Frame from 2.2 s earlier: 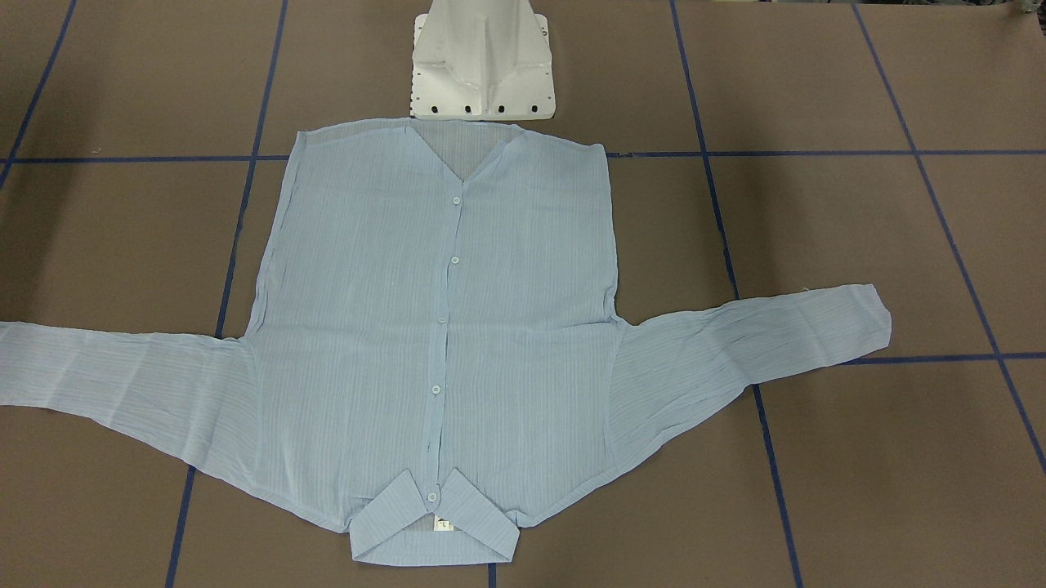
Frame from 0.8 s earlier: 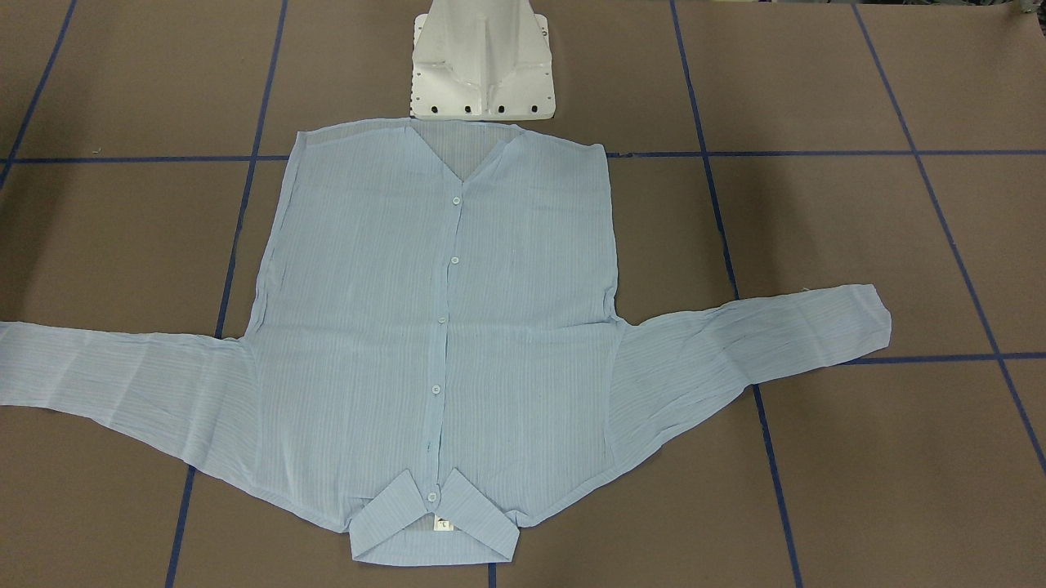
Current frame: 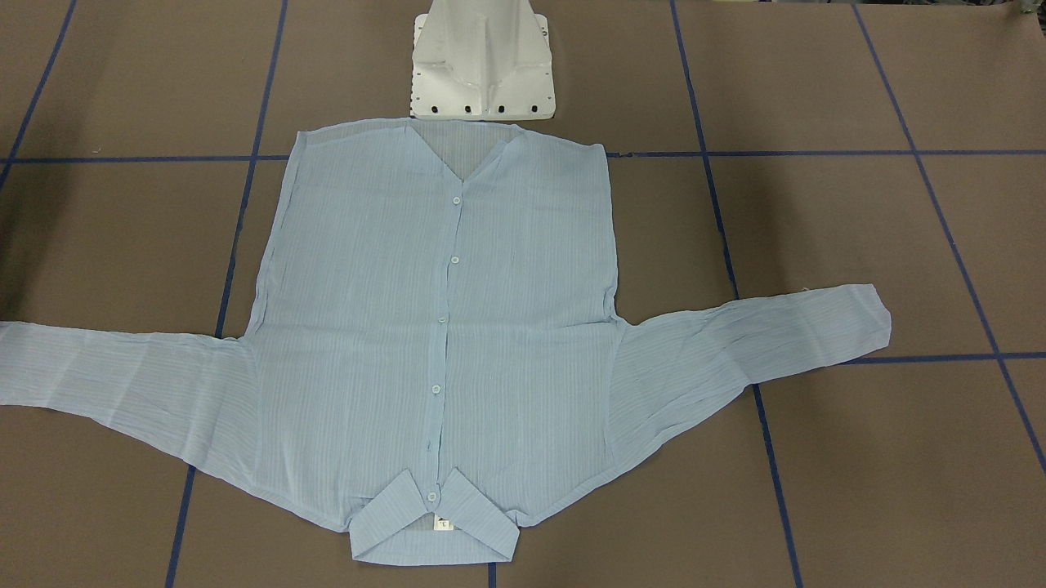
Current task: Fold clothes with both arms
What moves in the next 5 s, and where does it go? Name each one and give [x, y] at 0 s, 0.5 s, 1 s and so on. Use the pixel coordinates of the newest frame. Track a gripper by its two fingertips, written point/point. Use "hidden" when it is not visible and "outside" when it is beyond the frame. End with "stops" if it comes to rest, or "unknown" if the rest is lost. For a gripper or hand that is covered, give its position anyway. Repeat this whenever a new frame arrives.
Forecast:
light blue button-up shirt: [445, 343] [445, 343] [445, 343] [445, 343] [445, 343] [445, 343] [453, 343] [464, 343] [470, 343] stops
robot's right gripper: outside outside outside outside outside outside [2, 376]/[1, 376] [178, 351]/[178, 351] [368, 329]/[367, 329] [490, 338]/[490, 338] [565, 372]/[562, 373]

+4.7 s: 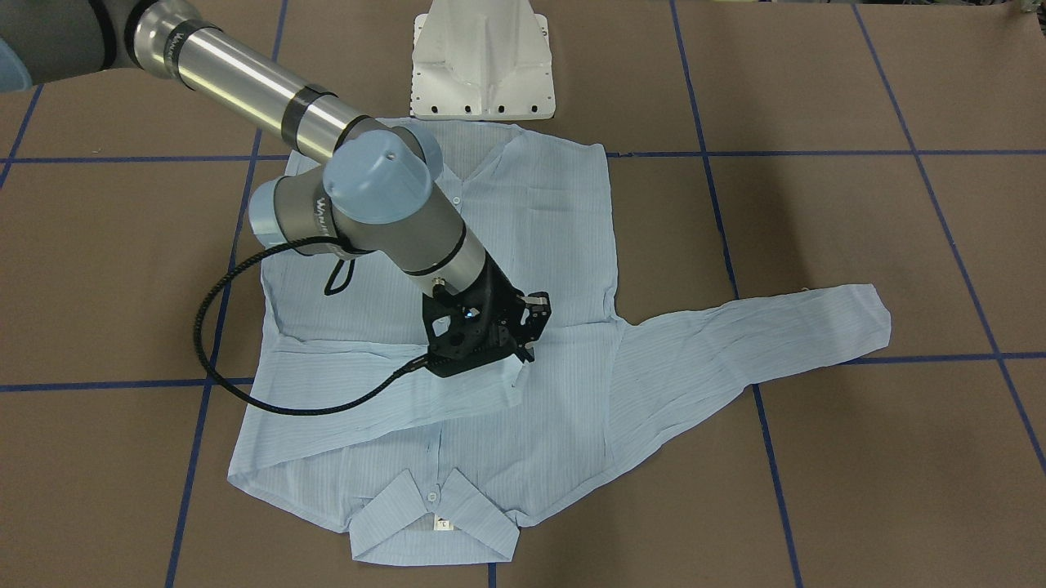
robot's left gripper: outside outside outside outside/[1006, 294] [957, 310]/[907, 306] [904, 320]/[857, 315] [902, 322]/[858, 318] [901, 324]/[864, 321] [900, 325]/[867, 323] [889, 325]/[869, 324] [877, 324]/[873, 323]
robot's right gripper: [527, 355]/[527, 355] [596, 365]/[575, 371] [625, 341]/[563, 360] [538, 332]/[473, 348] [394, 331]/[326, 350] [321, 334]/[252, 356] [317, 334]/[247, 356] [316, 335]/[247, 356] [315, 335]/[245, 357] stops

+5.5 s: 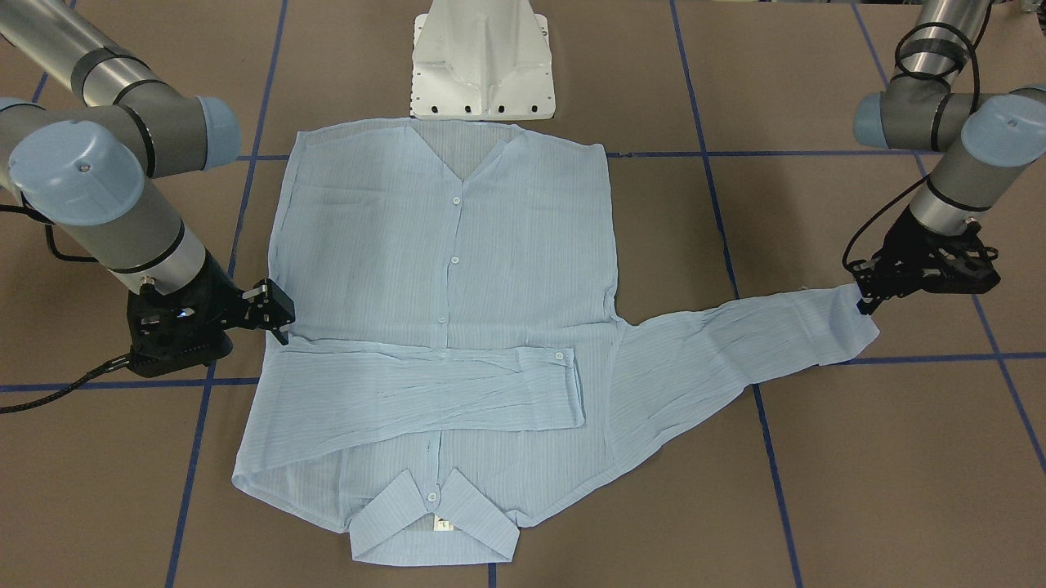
light blue button-up shirt: [476, 343] [465, 342] [455, 341] [445, 340] stops
robot's left gripper: [864, 315]/[864, 315] [795, 316]/[795, 316] [640, 280]/[640, 280] [543, 238]/[542, 238] [474, 262]/[474, 262] [399, 276]/[398, 276] [340, 318]/[340, 318] [328, 323]/[323, 323] [363, 310]/[300, 305] [461, 288]/[404, 285] [572, 241]/[516, 232]
robot's right gripper: [288, 342]/[218, 362] [208, 346]/[136, 366] [109, 336]/[37, 352] [81, 331]/[11, 346] [76, 328]/[8, 343] [73, 325]/[6, 340] [83, 317]/[18, 332] [98, 308]/[35, 324] [117, 308]/[55, 324] [224, 275]/[165, 287] [312, 215]/[259, 220]

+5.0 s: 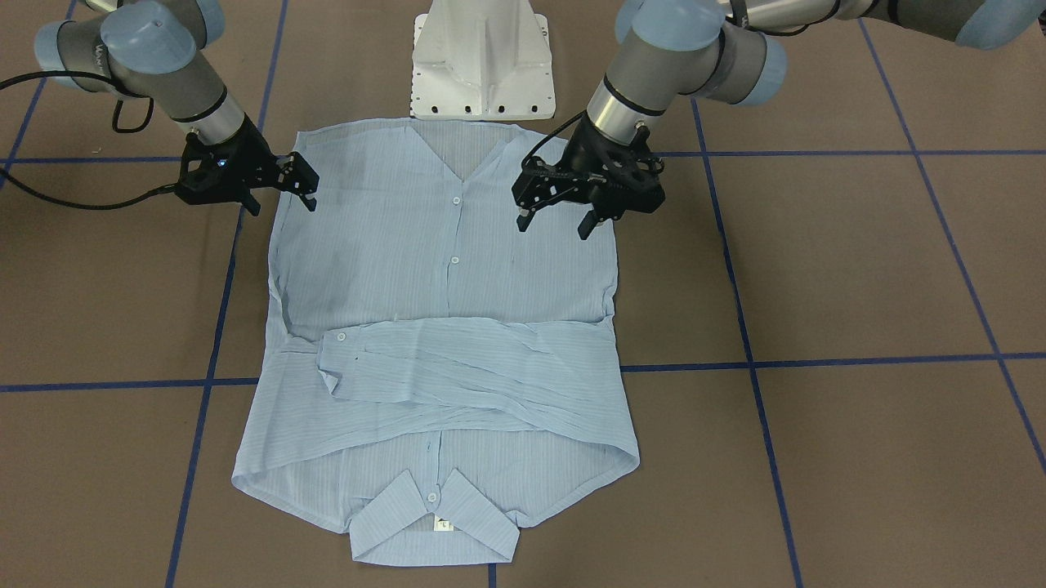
robot's left gripper: [571, 242]/[515, 233] [601, 213]/[544, 202] [603, 212]/[546, 201] [603, 214]/[546, 204] [603, 217]/[547, 208] [609, 218]/[553, 210] [622, 195]/[572, 195] [620, 168]/[573, 172] [611, 163]/[577, 168] stops
robot's right gripper: [312, 216]/[259, 221] [321, 175]/[271, 176] [333, 153]/[286, 154] [326, 154]/[291, 155] [307, 156]/[299, 156] [305, 153]/[305, 153] [310, 148]/[310, 148] stops

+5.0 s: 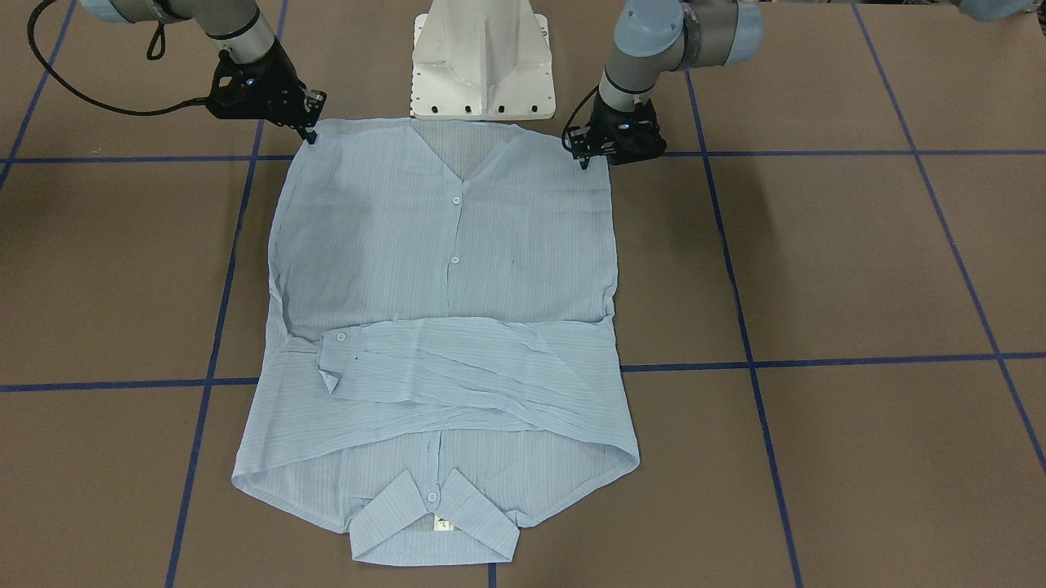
light blue button-up shirt: [438, 338] [438, 338] [438, 337] [438, 337] [437, 339] [437, 341] [437, 346] [438, 366] [438, 384] [437, 399] [436, 410]
robot's left gripper: [607, 161]/[582, 165] [601, 162]/[586, 164] [596, 156]/[596, 156] [605, 150]/[604, 150] [607, 154]/[607, 154] [618, 163]/[618, 163] [608, 150]/[608, 150] [627, 197]/[627, 197] [622, 296]/[622, 296] [630, 389]/[630, 389] [639, 428]/[638, 428]
robot's right gripper: [313, 145]/[313, 145] [310, 147]/[310, 147] [302, 151]/[302, 151] [294, 153]/[294, 153] [280, 152]/[280, 152] [266, 153]/[266, 153] [260, 172]/[260, 172] [252, 242]/[252, 242] [228, 324]/[228, 324] [215, 375]/[215, 375] [230, 428]/[230, 428]

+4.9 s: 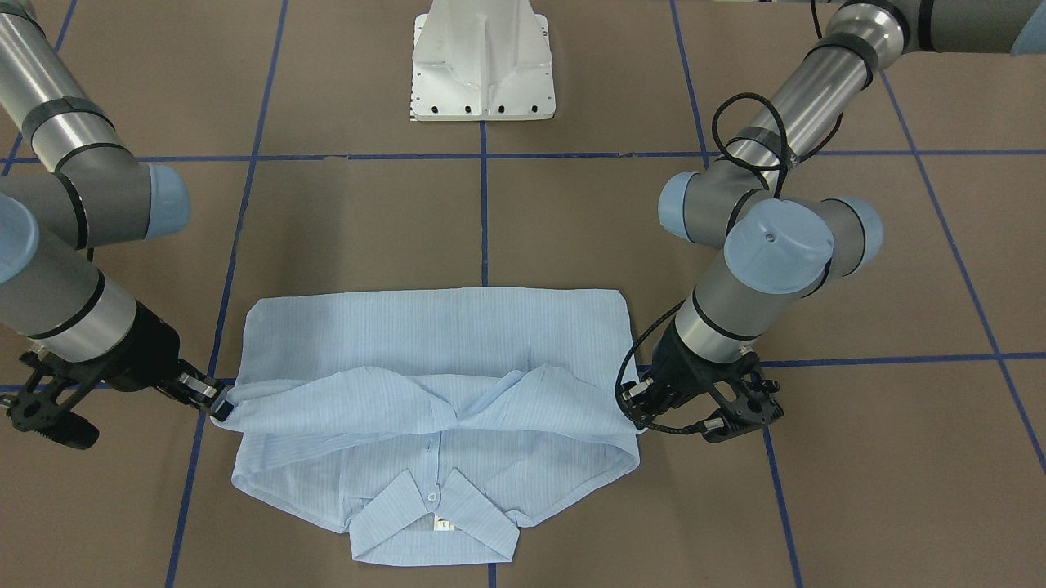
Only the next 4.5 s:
light blue button-up shirt: [436, 410] [436, 410] [436, 410] [436, 410] [436, 410] [436, 410] [405, 379] [363, 336] [336, 277] [310, 218]
robot's left gripper: [636, 423]/[635, 423] [645, 431]/[636, 434] [664, 418]/[614, 430] [666, 404]/[609, 416] [662, 401]/[607, 415] [667, 401]/[613, 415] [672, 401]/[619, 416] [681, 379]/[630, 392] [657, 359]/[606, 371] [622, 336]/[570, 345]
robot's right gripper: [225, 413]/[225, 412] [237, 444]/[236, 443] [264, 437]/[218, 424] [285, 356]/[232, 349] [285, 327]/[234, 321] [281, 325]/[263, 323] [270, 298]/[269, 298] [224, 194]/[224, 194] [237, 84]/[237, 84] [269, 50]/[262, 53]

